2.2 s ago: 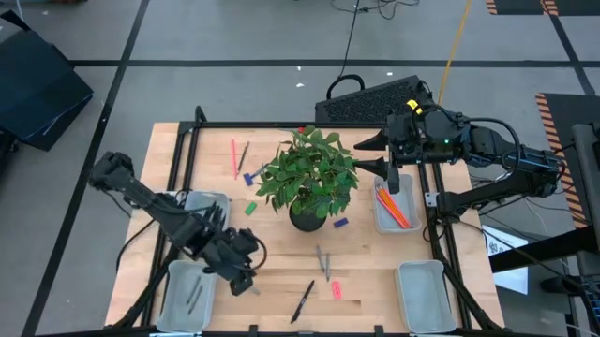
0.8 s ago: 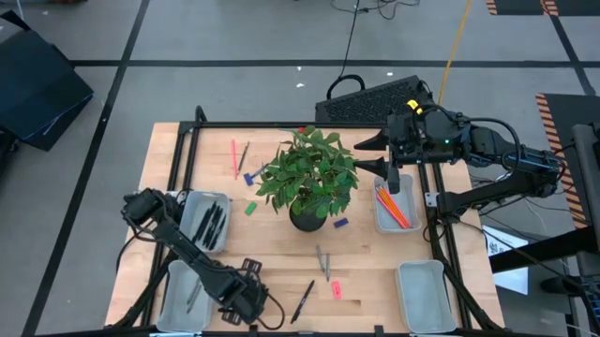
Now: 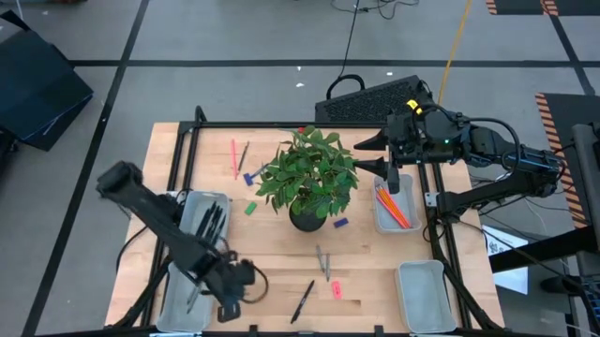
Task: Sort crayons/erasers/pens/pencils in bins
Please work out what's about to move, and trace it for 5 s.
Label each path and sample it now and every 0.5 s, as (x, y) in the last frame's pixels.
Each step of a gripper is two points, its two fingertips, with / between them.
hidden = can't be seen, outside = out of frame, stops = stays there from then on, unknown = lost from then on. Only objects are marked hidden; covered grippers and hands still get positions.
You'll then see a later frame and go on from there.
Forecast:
robot's left gripper: (241, 296)/(241, 298) (191, 290)/(191, 292) (197, 288)/(198, 289) (199, 289)/(200, 289) (199, 294)/(201, 294) (212, 292)/(219, 293) (195, 294)/(203, 295) (264, 191)/(269, 190) (267, 177)/(272, 179) (214, 178)/(218, 182) (194, 163)/(197, 168)
robot's right gripper: (353, 163)/(354, 148) (353, 163)/(354, 148) (353, 163)/(354, 148) (353, 163)/(354, 148) (353, 163)/(354, 148) (353, 163)/(354, 148) (353, 163)/(354, 148) (352, 160)/(353, 146) (367, 187)/(367, 173) (357, 254)/(365, 244) (328, 275)/(339, 272)

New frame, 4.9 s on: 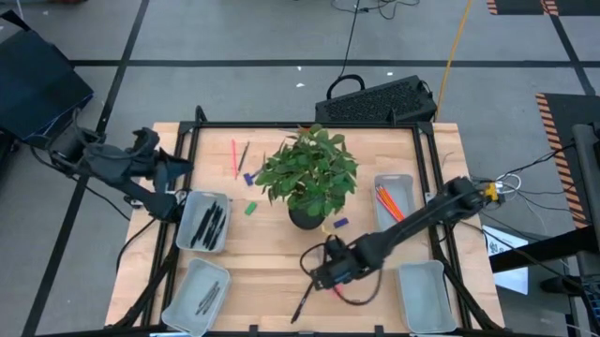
gray crayon: hidden (328, 267) (328, 267) (331, 269) (333, 267) (306, 291) (295, 275) (292, 270) (292, 269) (292, 267) (288, 260)
robot's left gripper: (194, 163)/(197, 168) (193, 158)/(196, 164) (195, 148)/(199, 154) (211, 173)/(213, 181) (226, 217)/(225, 226) (253, 252)/(247, 269) (289, 262)/(286, 284) (305, 262)/(302, 284) (300, 258)/(298, 279) (299, 268)/(296, 280) (298, 268)/(298, 270)
robot's right gripper: (326, 280)/(337, 277) (324, 258)/(336, 256) (329, 257)/(334, 257) (334, 262)/(335, 262) (335, 249)/(336, 249) (298, 277)/(298, 275) (295, 269)/(295, 267) (292, 263)/(292, 261) stops

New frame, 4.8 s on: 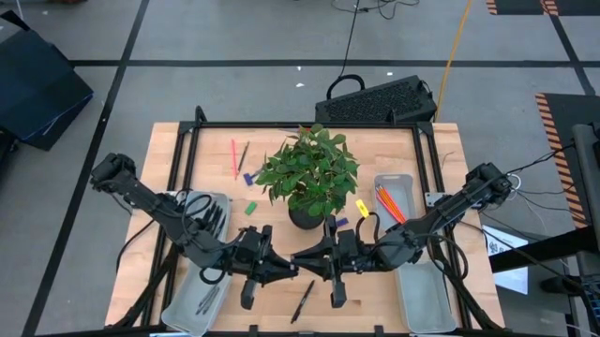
gray crayon: (292, 267) (282, 249) hidden hidden (208, 297) stops
robot's left gripper: (300, 269)/(300, 271) (285, 253)/(285, 255) (220, 278)/(221, 279) (197, 306)/(198, 307) (176, 304)/(189, 314) (273, 275)/(281, 280) (312, 284)/(322, 290) (315, 265)/(326, 267) (315, 256)/(326, 257) (309, 256)/(319, 256) (301, 248)/(302, 248)
robot's right gripper: (291, 259)/(291, 257) (323, 253)/(320, 234) (376, 258)/(368, 237) (358, 291)/(353, 272) (345, 281)/(347, 266) (371, 268)/(372, 253) (373, 257)/(373, 242) (365, 244)/(368, 229) (361, 239)/(365, 225) (358, 242)/(362, 228) (355, 244)/(359, 230)

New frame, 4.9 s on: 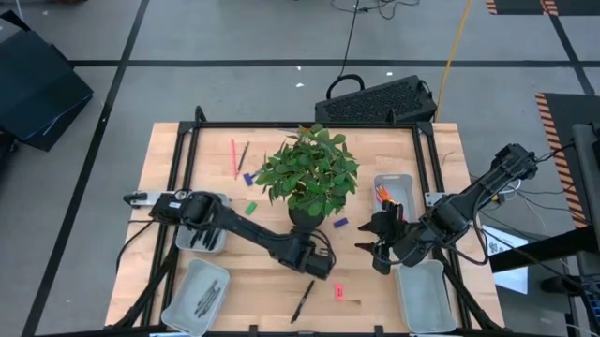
robot's left gripper: (304, 251)/(306, 251) (292, 253)/(294, 253) (288, 253)/(294, 256) (294, 256)/(301, 259) (279, 254)/(282, 256) (271, 255)/(272, 255) (207, 300)/(207, 301) (191, 302)/(193, 304) (184, 310)/(191, 319) (275, 312)/(279, 318) (307, 307)/(312, 312)
robot's right gripper: (355, 244)/(359, 230) (355, 245)/(358, 230) (358, 258)/(359, 243) (364, 282)/(363, 266) (364, 282)/(363, 266) (363, 279)/(362, 263) (351, 283)/(349, 268) (331, 320)/(324, 305) (320, 310)/(313, 296) (345, 299)/(337, 285) (373, 308)/(364, 294)

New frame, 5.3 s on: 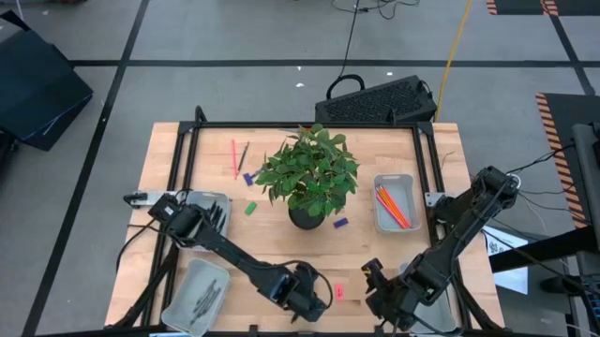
black pen: (303, 301) hidden (303, 301) hidden hidden hidden hidden (239, 227) stops
robot's left gripper: (306, 291)/(312, 297) (321, 303)/(325, 307) (318, 309)/(318, 310) (304, 294)/(308, 298) (301, 294)/(302, 295) (292, 275)/(293, 276) (234, 222)/(234, 222) (213, 206)/(213, 206) (245, 214)/(246, 214) (241, 211)/(245, 216) (244, 208)/(249, 214)
robot's right gripper: (376, 308)/(368, 294) (376, 303)/(368, 289) (376, 302)/(368, 288) (373, 298)/(366, 284) (366, 292)/(360, 278) (365, 291)/(360, 276) (358, 286)/(357, 270) (343, 270)/(345, 256) (340, 264)/(342, 251) stops

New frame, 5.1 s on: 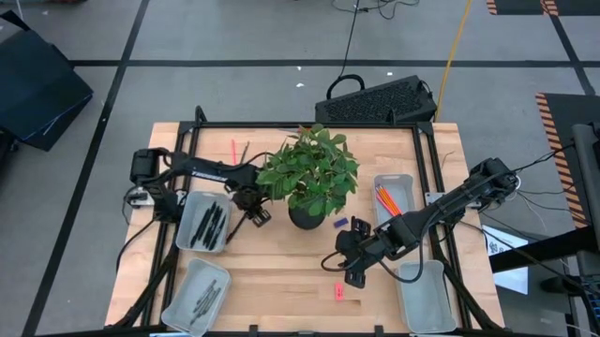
black pen: (239, 227) (239, 226) (241, 224) (240, 222) (227, 222) (214, 225) (213, 227) stops
pink eraser: (338, 291) (338, 291) (338, 291) (338, 291) (338, 291) hidden hidden hidden (340, 292) (349, 292) (361, 291)
robot's left gripper: (244, 208)/(249, 214) (243, 214)/(247, 219) (247, 216)/(249, 217) (252, 210)/(253, 211) (224, 207)/(225, 208) (203, 206)/(205, 207) (199, 205)/(206, 211) stops
robot's right gripper: (338, 264)/(341, 251) (338, 264)/(341, 251) (339, 264)/(342, 251) (339, 264)/(341, 251) (336, 270)/(338, 256) (321, 289)/(328, 280) (330, 290)/(342, 289) (333, 289)/(346, 289) (340, 291)/(345, 291) (344, 288)/(348, 288) (391, 281)/(394, 280)

